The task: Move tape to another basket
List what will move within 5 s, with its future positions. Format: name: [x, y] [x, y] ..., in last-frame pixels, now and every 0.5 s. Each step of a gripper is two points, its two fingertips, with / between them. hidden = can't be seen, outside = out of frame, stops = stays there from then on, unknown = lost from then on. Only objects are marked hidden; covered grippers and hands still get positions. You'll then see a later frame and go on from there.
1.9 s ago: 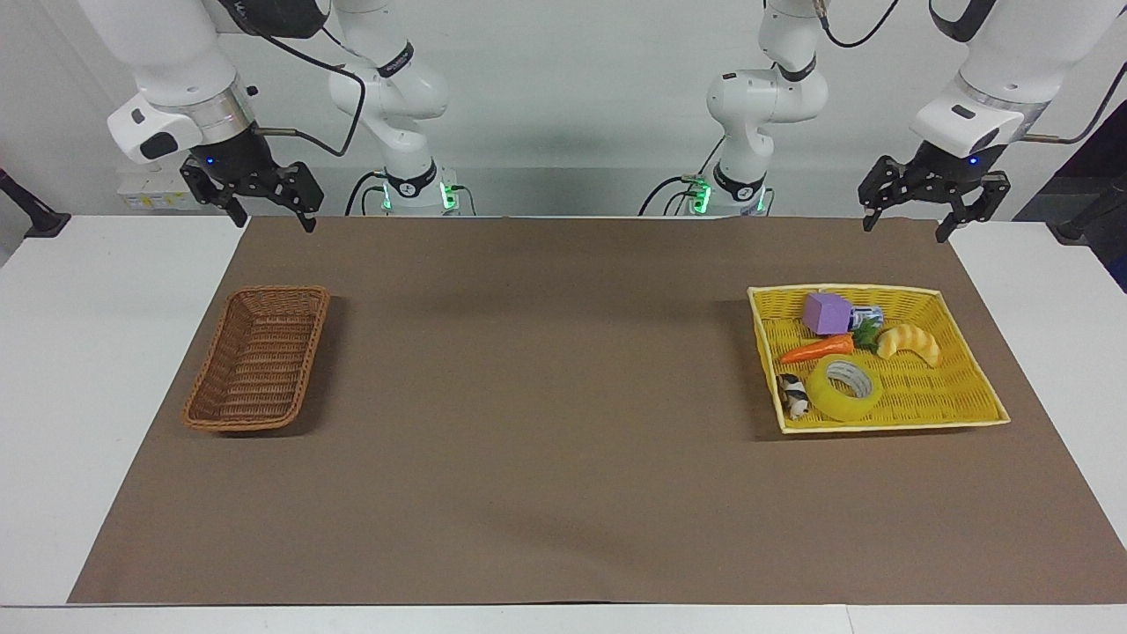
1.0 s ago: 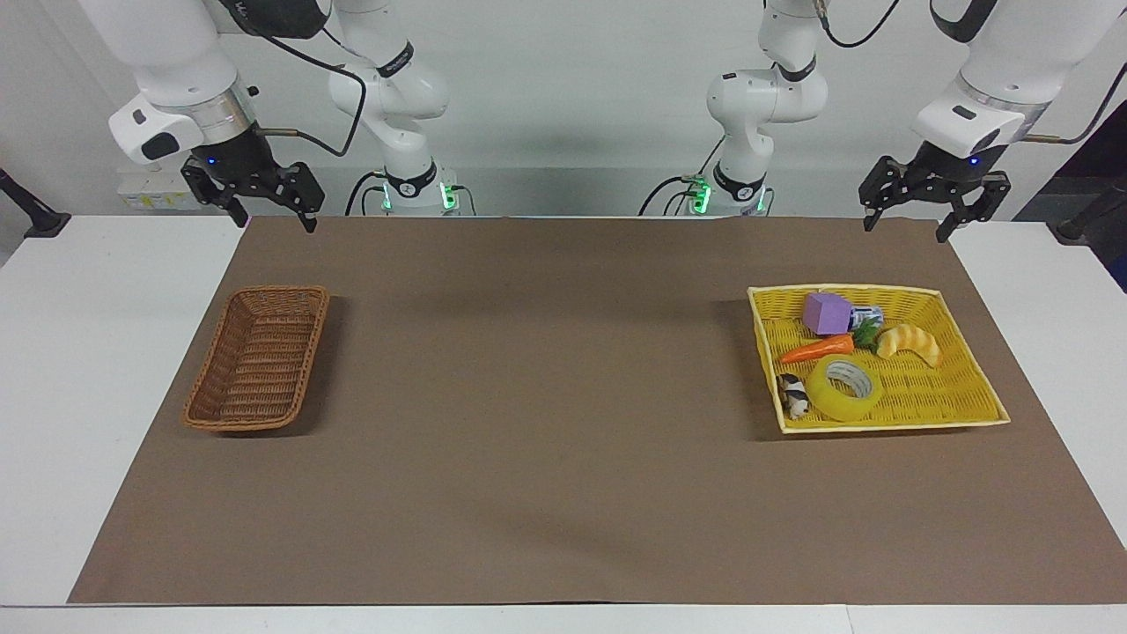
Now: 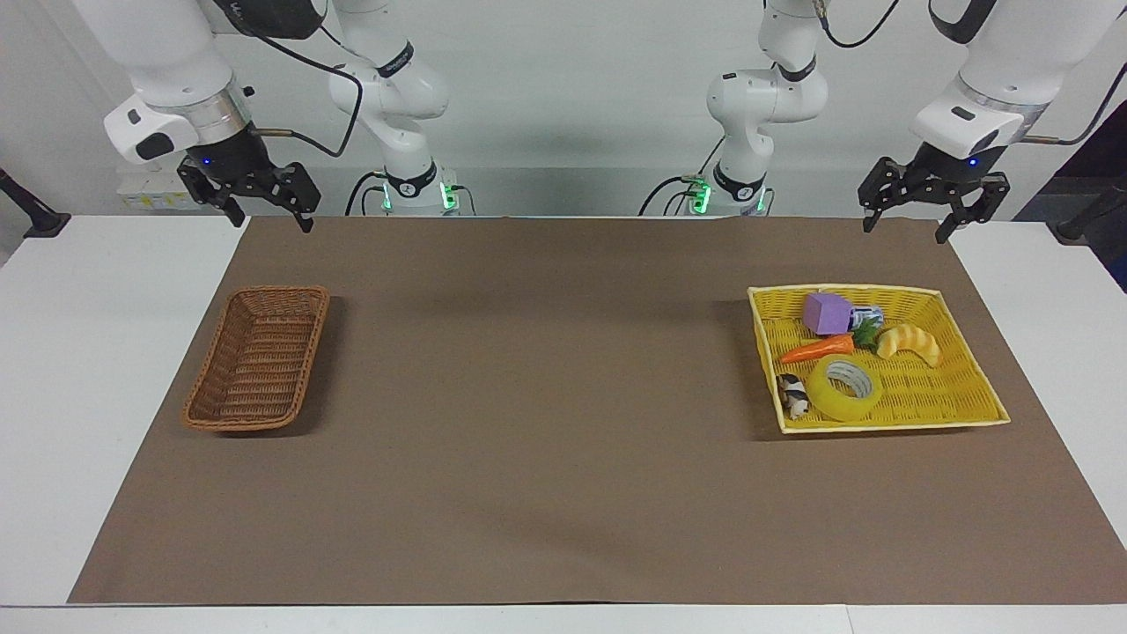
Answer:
yellow tape roll: [843, 387] [843, 387] [843, 387] [843, 387] [843, 387] [843, 387] [844, 387] [841, 379] [789, 360] [696, 350] [626, 332]
robot's left gripper: [871, 229]/[939, 238] [879, 259]/[945, 269] [866, 305]/[928, 316] [856, 356]/[914, 366] [860, 381]/[915, 389] [853, 392]/[899, 398] [861, 396]/[877, 398] [868, 385]/[880, 386] [811, 372]/[824, 374] [714, 360]/[725, 361] [643, 340]/[654, 341]
robot's right gripper: [243, 221]/[306, 227] [246, 222]/[309, 227] [248, 223]/[311, 229] [252, 220]/[314, 226] [267, 227]/[327, 232] [318, 269]/[372, 264] [359, 275]/[407, 262] [406, 295]/[451, 276] [459, 312]/[501, 294] [504, 304]/[545, 281] [525, 304]/[568, 281]

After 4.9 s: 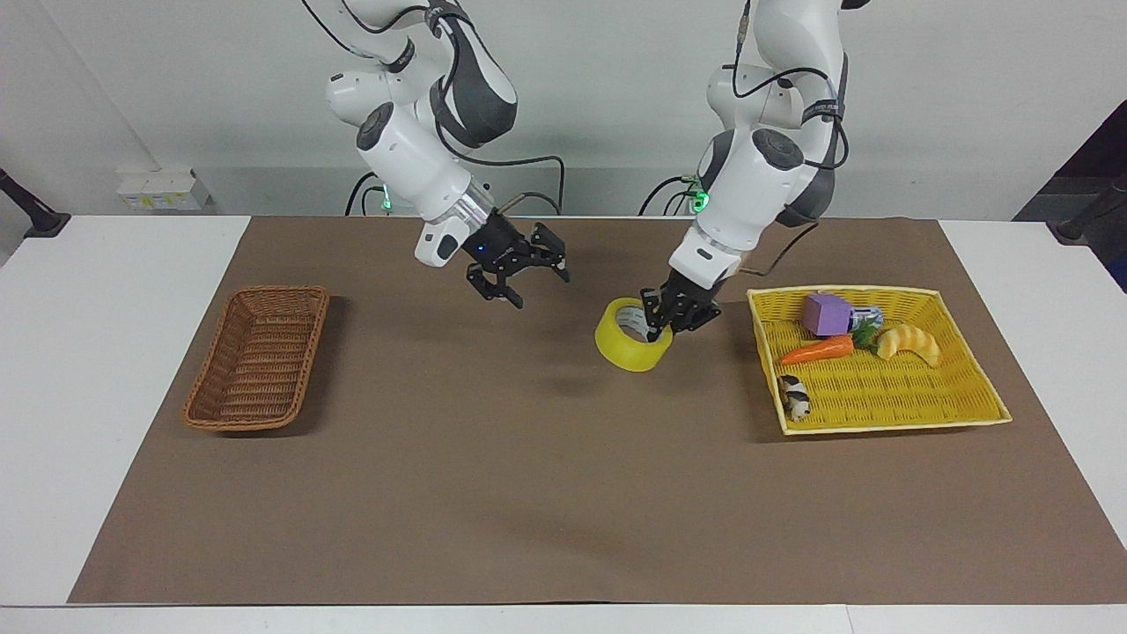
yellow tape roll: [632, 335] [588, 318] [580, 315] [576, 319] [576, 317] [536, 322] [471, 329] [385, 324] [302, 312] [271, 316] [254, 341]
robot's left gripper: [652, 344]/[663, 345] [606, 325]/[617, 326] [598, 321]/[609, 321] [594, 321]/[607, 322] [584, 313]/[629, 317] [657, 331]/[706, 337] [772, 351]/[830, 359] [840, 288]/[906, 297] [861, 232]/[928, 241] stops
robot's right gripper: [522, 304]/[566, 280] [525, 317]/[572, 296] [532, 330]/[575, 313] [555, 327]/[561, 325] [558, 323]/[558, 323] [534, 328]/[534, 328] [459, 334]/[459, 334] [373, 327]/[373, 327] [284, 313]/[285, 313] [249, 311]/[259, 313] [217, 308]/[266, 312]

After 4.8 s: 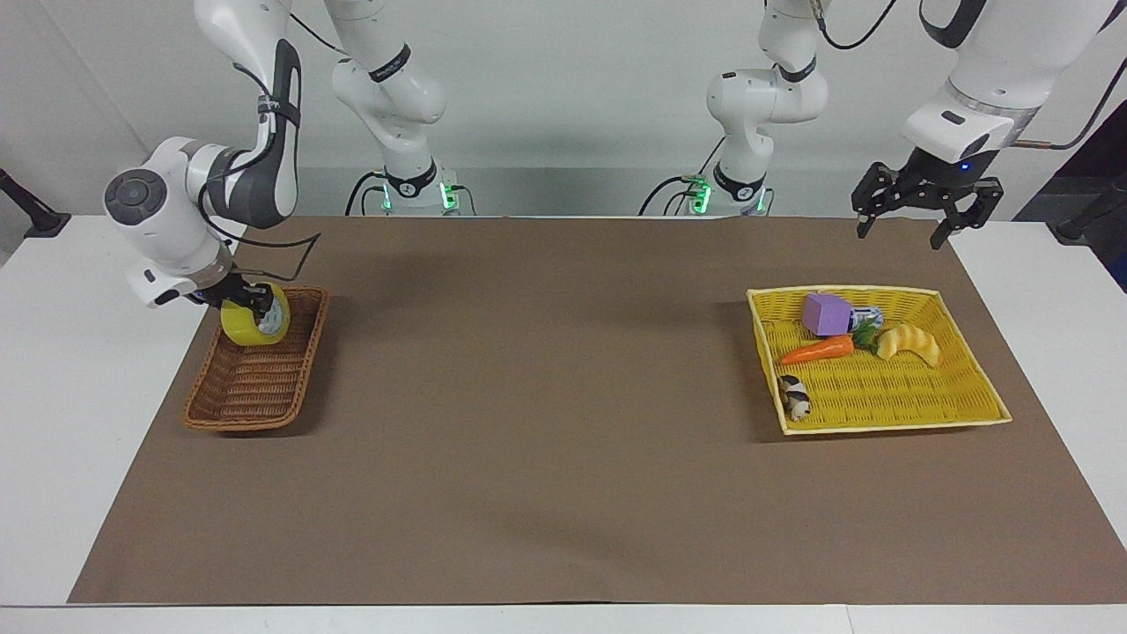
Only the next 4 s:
yellow tape roll: [255, 313] [254, 368] stops
robot's right gripper: [229, 310]/[261, 313] [217, 307]/[269, 312] [211, 313]/[266, 317] [224, 306]/[287, 309] [248, 261]/[314, 262] [235, 242]/[303, 243] [239, 225]/[305, 228] [237, 217]/[304, 220] [237, 211]/[303, 213]

